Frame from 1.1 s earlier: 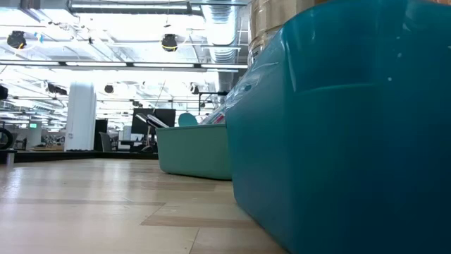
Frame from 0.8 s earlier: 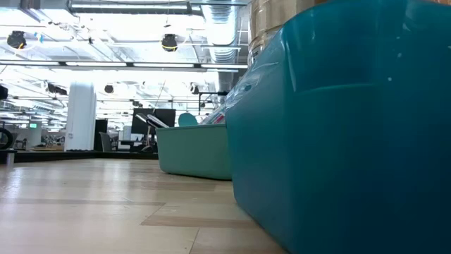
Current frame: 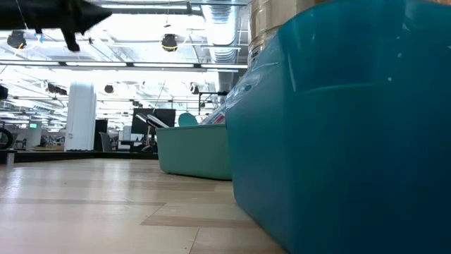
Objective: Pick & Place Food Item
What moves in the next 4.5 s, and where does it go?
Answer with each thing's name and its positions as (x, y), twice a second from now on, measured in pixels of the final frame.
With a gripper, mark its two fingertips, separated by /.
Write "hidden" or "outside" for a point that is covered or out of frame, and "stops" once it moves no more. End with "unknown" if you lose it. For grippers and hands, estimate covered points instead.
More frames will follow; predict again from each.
robot's left gripper: (112, 10)/(112, 9) (122, 45)/(122, 44) (125, 61)/(125, 60) (125, 65)/(125, 65) stops
robot's right gripper: (367, 4)/(367, 4) (353, 39)/(353, 39) (343, 68)/(343, 68) (342, 86)/(342, 86) stops

